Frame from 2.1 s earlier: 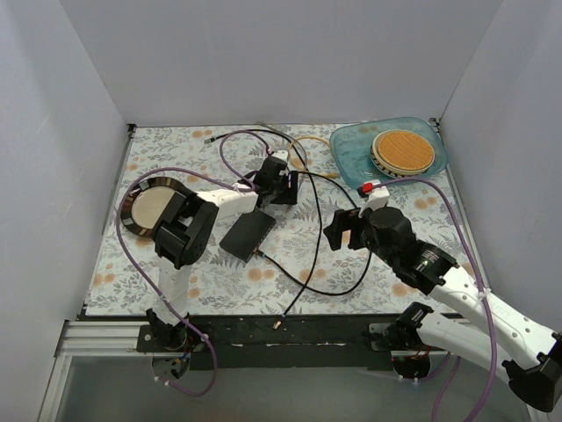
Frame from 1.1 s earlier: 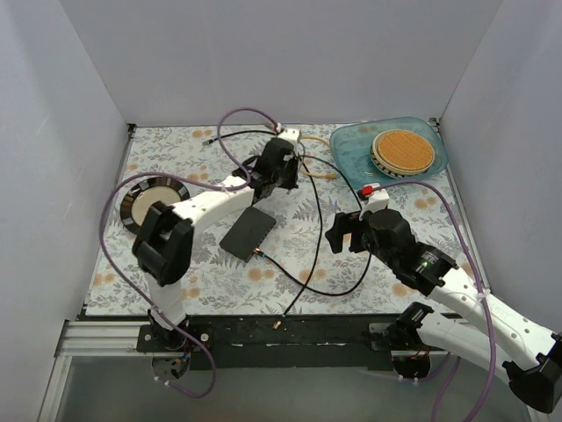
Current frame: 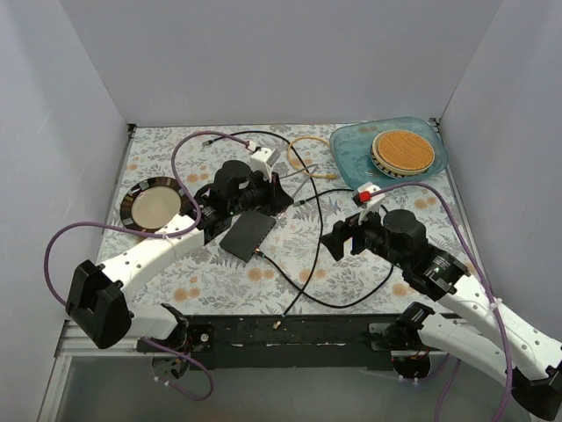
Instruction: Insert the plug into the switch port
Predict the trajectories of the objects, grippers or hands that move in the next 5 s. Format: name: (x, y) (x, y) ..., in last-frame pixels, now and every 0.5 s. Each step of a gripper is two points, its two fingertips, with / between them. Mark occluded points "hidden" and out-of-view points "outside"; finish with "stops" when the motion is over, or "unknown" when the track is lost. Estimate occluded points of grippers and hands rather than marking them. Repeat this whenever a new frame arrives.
grey network cable: (300, 180) (323, 219) (329, 231) (336, 239) (344, 240) (348, 240) (348, 240) (343, 233) (336, 235) (332, 237) (324, 236)
robot's left gripper: (291, 199)/(293, 199) (297, 231)/(298, 232) (293, 237)/(294, 238) (289, 232)/(291, 234) (274, 202)/(297, 217) (289, 202)/(303, 213) (300, 208)/(302, 211) (300, 209)/(301, 209) (300, 210)/(301, 210) (282, 195)/(296, 199) (274, 195)/(281, 211)
robot's right gripper: (320, 237)/(344, 220) (297, 239)/(311, 209) (293, 251)/(297, 227) (294, 235)/(294, 234) (305, 228)/(306, 227) (317, 223)/(317, 222) (316, 222)/(317, 222) (306, 233)/(321, 209) (298, 218)/(301, 214) (290, 217)/(290, 217) (285, 229)/(285, 229)

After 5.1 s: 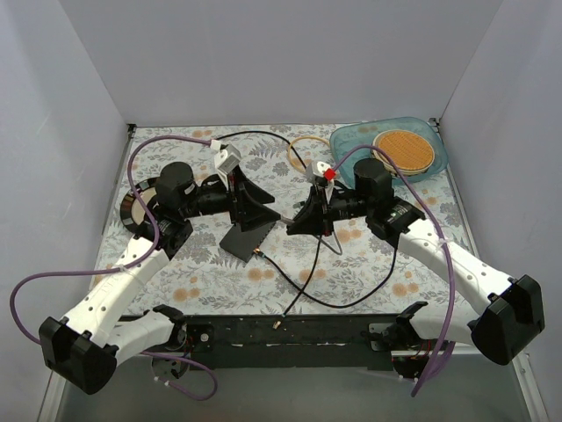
grey network cable: (322, 236) (321, 236) (322, 235) (324, 229) (320, 215) (321, 222) (321, 222) (321, 222) (321, 224) (322, 230) (327, 242)
robot's left gripper: (274, 199)/(280, 214) (280, 211)/(281, 220) (289, 217)/(289, 219) (291, 205)/(291, 206) (287, 193)/(288, 193) (289, 197)/(290, 197) (289, 198)/(291, 198) (289, 198)/(291, 197) (277, 197)/(300, 194) (247, 191)/(273, 183) (226, 205)/(252, 193)
robot's right gripper: (286, 229)/(286, 228) (286, 228)/(286, 228) (287, 229)/(287, 229) (292, 227)/(298, 200) (301, 207)/(318, 182) (293, 215)/(306, 193) (295, 212)/(302, 202) (294, 208)/(297, 203) (294, 206)/(294, 206) (298, 214)/(298, 214) (292, 232)/(292, 232)

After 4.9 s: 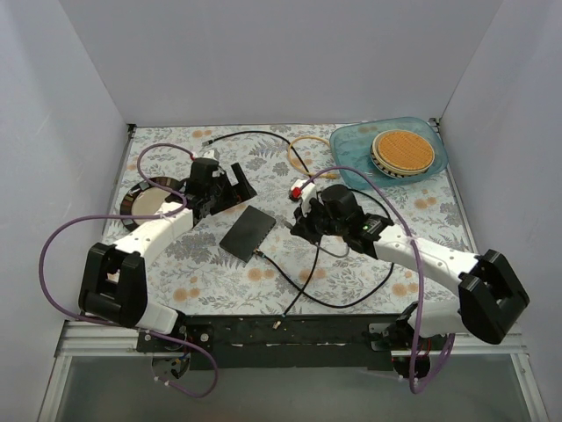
robot's left gripper: (229, 203)/(255, 192) (220, 220)/(245, 208) (224, 225)/(246, 215) (230, 226)/(249, 218) (232, 227)/(250, 220) stops
robot's right gripper: (292, 229)/(292, 229) (282, 250)/(282, 250) (274, 252)/(274, 252) (274, 253)/(274, 253) (272, 252)/(272, 252) (271, 251)/(271, 251) (269, 250)/(269, 250) stops

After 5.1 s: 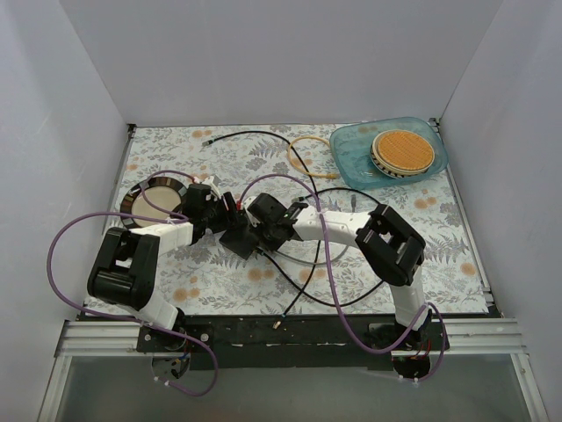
robot's left gripper: (235, 225)/(248, 220) (237, 225)/(250, 221) (235, 224)/(255, 218) (226, 228)/(252, 219) (222, 225)/(248, 215) (220, 222)/(246, 213) (227, 221)/(253, 212) (232, 220)/(256, 213) (239, 225)/(262, 219) stops
robot's right gripper: (268, 246)/(268, 246) (270, 245)/(270, 245) (270, 243)/(270, 243) (267, 242)/(267, 242) (270, 250)/(276, 244) (273, 253)/(290, 238) (278, 247)/(301, 229) (290, 239)/(315, 225) (289, 265)/(306, 246) (286, 273)/(299, 251) (302, 228)/(325, 216)

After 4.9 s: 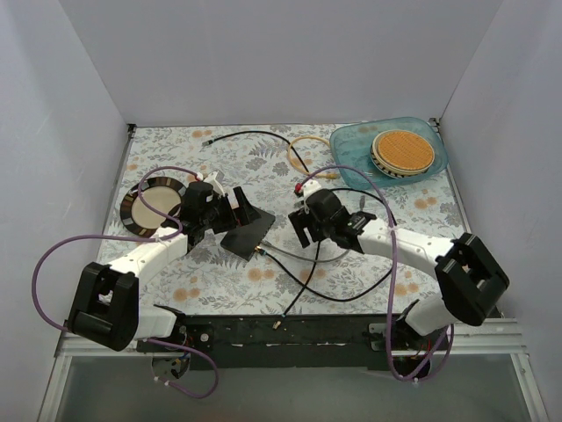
yellow network cable: (310, 156) (310, 156) (310, 156) (310, 156) (312, 159) (308, 157) (308, 157) (308, 157) (308, 158) (311, 160) (310, 139)
robot's right gripper: (300, 236)/(322, 222) (297, 188)/(317, 181) (300, 173)/(319, 167) (308, 176)/(315, 174) (311, 172)/(311, 172) (304, 171)/(304, 171) (294, 165)/(312, 156) (304, 172)/(321, 166) (311, 179)/(321, 175) (314, 179)/(314, 179) (306, 147)/(306, 147)

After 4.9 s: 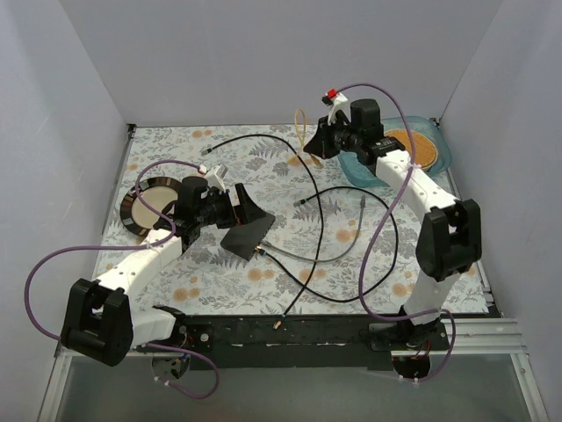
yellow network cable: (306, 138) (340, 143) (347, 153) (344, 162) (345, 162) (346, 161) (344, 157) (345, 174) (343, 201) (342, 205) (334, 221)
robot's left gripper: (244, 218)/(266, 213) (255, 187)/(275, 182) (294, 174)/(303, 167) (305, 177)/(318, 180) (332, 189)/(339, 194) (340, 196)/(342, 197) (325, 194)/(327, 196) (324, 200)/(326, 203) (316, 223)/(318, 225) (315, 227)/(317, 230) (312, 229)/(313, 231)
robot's right gripper: (306, 148)/(306, 148) (329, 159)/(329, 159) (341, 169)/(341, 169) (335, 169)/(335, 169) (334, 169)/(334, 169) (335, 169)/(335, 169) (328, 170)/(348, 161) (331, 194)/(348, 163) (339, 218)/(351, 178) (330, 213)/(340, 178) (316, 216)/(318, 196)

